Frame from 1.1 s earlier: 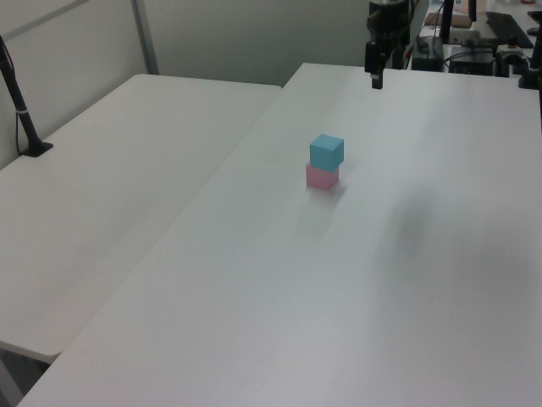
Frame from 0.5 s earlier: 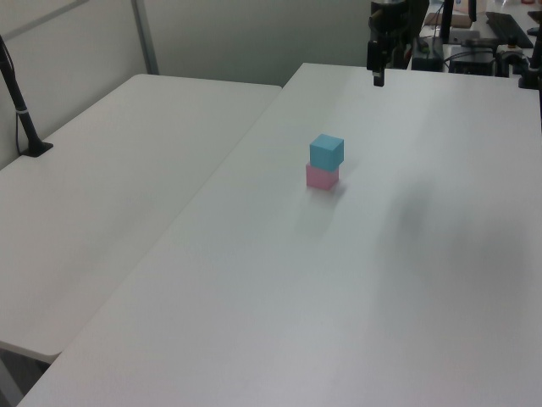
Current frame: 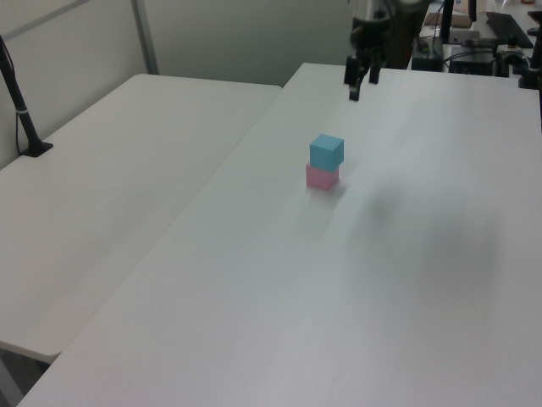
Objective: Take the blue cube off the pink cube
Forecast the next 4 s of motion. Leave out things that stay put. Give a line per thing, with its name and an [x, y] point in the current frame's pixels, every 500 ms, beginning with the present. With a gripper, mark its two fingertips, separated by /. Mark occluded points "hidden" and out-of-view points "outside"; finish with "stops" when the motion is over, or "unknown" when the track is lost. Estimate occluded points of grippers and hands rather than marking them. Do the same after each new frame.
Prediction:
blue cube: [327, 153] [327, 153] [326, 153] [326, 153] [326, 153] [325, 147] [342, 122] [350, 136] [349, 136]
gripper: [372, 86]/[354, 102] [341, 133]/[324, 150] [336, 136]/[319, 153] [335, 132]/[317, 150] [338, 134]/[321, 151] [334, 147]/[324, 158] [351, 122]/[341, 132] [360, 133]/[348, 146] [358, 109]/[343, 126]

